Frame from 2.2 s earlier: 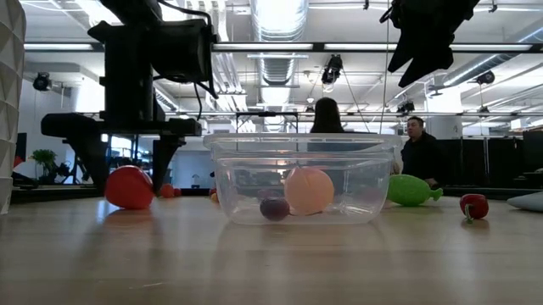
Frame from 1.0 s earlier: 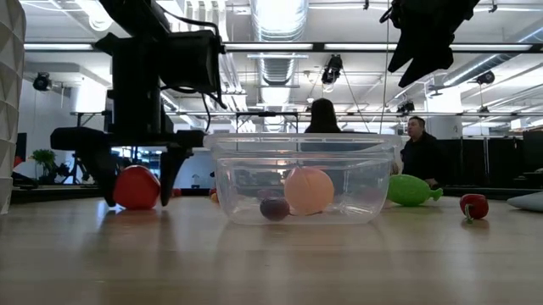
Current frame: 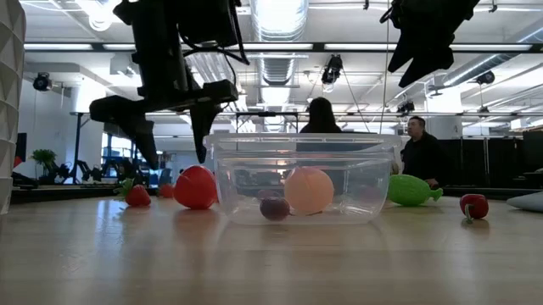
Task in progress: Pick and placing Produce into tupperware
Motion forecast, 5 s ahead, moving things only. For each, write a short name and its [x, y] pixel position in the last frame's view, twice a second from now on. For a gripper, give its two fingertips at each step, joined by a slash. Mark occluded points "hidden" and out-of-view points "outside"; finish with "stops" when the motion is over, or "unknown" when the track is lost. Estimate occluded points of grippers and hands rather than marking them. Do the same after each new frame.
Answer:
red apple: [196, 187] [202, 187] [206, 187] [211, 188] [218, 188] stops
clear plastic container: [302, 177] [304, 177] [305, 177] [313, 177] [328, 176] stops
orange peach: [309, 191] [310, 191] [311, 191] [318, 191] [329, 191] stops
dark purple cherry: [275, 208] [276, 208] [277, 208] [285, 209] [298, 210] stops
robot's left gripper: [158, 170]/[199, 163] [177, 174]/[216, 166] [188, 174]/[222, 167] [205, 180]/[230, 173] [204, 183]/[221, 179] [212, 178]/[220, 181] [227, 173]/[226, 178] [228, 177]/[223, 182] [228, 184]/[224, 191] [225, 188]/[221, 197] [226, 187]/[223, 196]

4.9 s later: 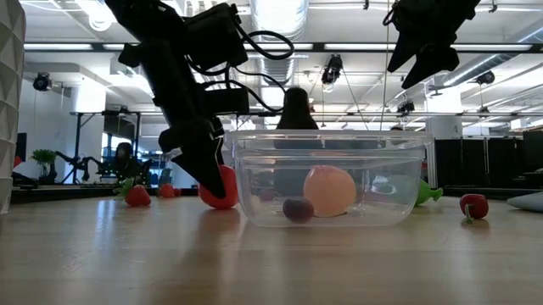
red apple: [220, 186] [220, 186] [221, 186] [235, 132] [276, 108] [275, 154] [278, 182] [289, 183] [300, 183] [288, 185] [291, 184]
orange peach: [329, 191] [329, 191] [329, 191] [329, 191] [329, 191] [340, 190] [346, 190] stops
robot's left gripper: [226, 186]/[223, 196] [225, 187]/[222, 197] [225, 186]/[223, 195] [238, 133]/[243, 135] [277, 122]/[288, 100] [283, 143]/[308, 112] [239, 128]/[260, 103] [196, 94]/[208, 83] [160, 97]/[166, 95] [140, 107]/[145, 107] [136, 112]/[141, 113]
robot's right gripper: [390, 74]/[403, 88] [390, 74]/[403, 88] [390, 74]/[403, 88] [390, 74]/[403, 88] [396, 77]/[408, 91] [401, 80]/[411, 92] [433, 106]/[430, 116] [428, 136]/[419, 143] [418, 183]/[414, 180] [409, 200]/[409, 196] [400, 199]/[402, 194]

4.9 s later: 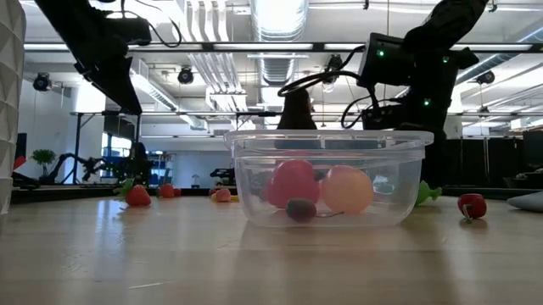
red apple: [293, 184] [285, 185] [288, 185] [288, 185] [288, 185] [284, 184] stops
green toy fruit: [408, 191] [408, 191] [389, 163] [359, 146] [329, 129] [325, 162] [323, 188] stops
robot's right gripper: [401, 199]/[402, 194] [400, 198]/[401, 194] [375, 170]/[380, 173] [329, 107]/[335, 124] [322, 129]/[330, 142] [352, 132]/[358, 144] [416, 138]/[405, 137] [478, 170]/[450, 166] [489, 204]/[456, 197] [490, 221]/[460, 212] [482, 220]/[462, 214]

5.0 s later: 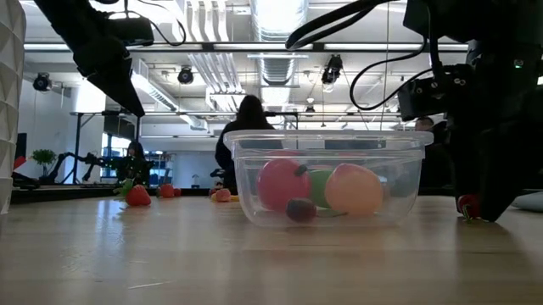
red cherry with green stem: [472, 206] [474, 206] [468, 184] [416, 96] hidden hidden hidden hidden hidden hidden hidden
robot's left gripper: [143, 113]/[144, 114] [143, 113]/[144, 114] [143, 113]/[144, 114] [144, 113]/[145, 113] [146, 112]/[146, 112] [145, 113]/[145, 113] [156, 121]/[162, 117] [147, 133]/[160, 119] [136, 153]/[125, 152] [145, 172]/[136, 172] [141, 189]/[133, 189]
robot's right gripper: [482, 220]/[462, 214] [477, 218]/[466, 215] [467, 194]/[463, 194] [406, 97]/[409, 106] [347, 90]/[352, 102] [335, 100]/[349, 119] [357, 142]/[377, 148] [358, 149]/[373, 152] [361, 151]/[375, 154] [384, 161]/[397, 161] [388, 178]/[402, 177]

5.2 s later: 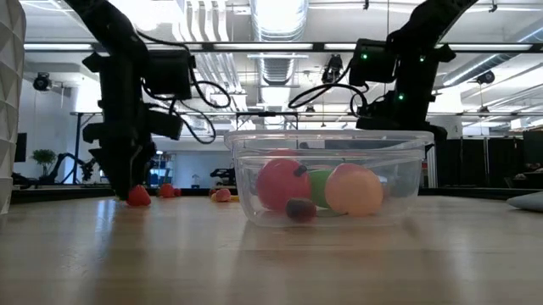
leafy red strawberry: [136, 195] [136, 195] [139, 193] [151, 177] [176, 130] [217, 93] [256, 111] hidden hidden hidden hidden
robot's left gripper: [137, 197]/[126, 200] [136, 201]/[128, 203] [140, 202]/[135, 204] [156, 188]/[153, 189] [190, 135]/[179, 131] [233, 95]/[220, 87] [275, 108]/[267, 96] [285, 139]/[285, 125] [270, 137]/[280, 109] [223, 87]/[235, 61] [219, 72]/[230, 54]
robot's right gripper: [384, 179]/[399, 178] [380, 178]/[395, 178] [381, 180]/[396, 180] [382, 181]/[397, 182] [400, 167]/[419, 174] [480, 159]/[511, 166] [505, 154]/[534, 162] [496, 151]/[519, 158] [494, 152]/[509, 156] [462, 131]/[477, 136] [400, 146]/[420, 148]

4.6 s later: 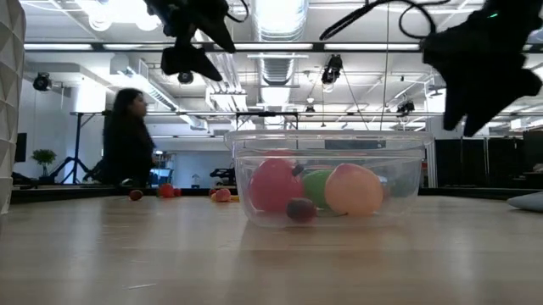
robot's left gripper: [222, 79]/[233, 54] [219, 75]/[230, 60] [209, 81]/[218, 73] [208, 82]/[216, 75] [212, 78]/[222, 71] stops
robot's right gripper: [446, 131]/[463, 136] [393, 150]/[414, 153] [375, 180]/[396, 183] [377, 185]/[397, 183] [381, 193]/[400, 190] [393, 192]/[409, 188] [394, 180]/[404, 176] [412, 175]/[412, 174] [412, 187]/[408, 184] [417, 198]/[411, 195] [413, 199]/[410, 196]

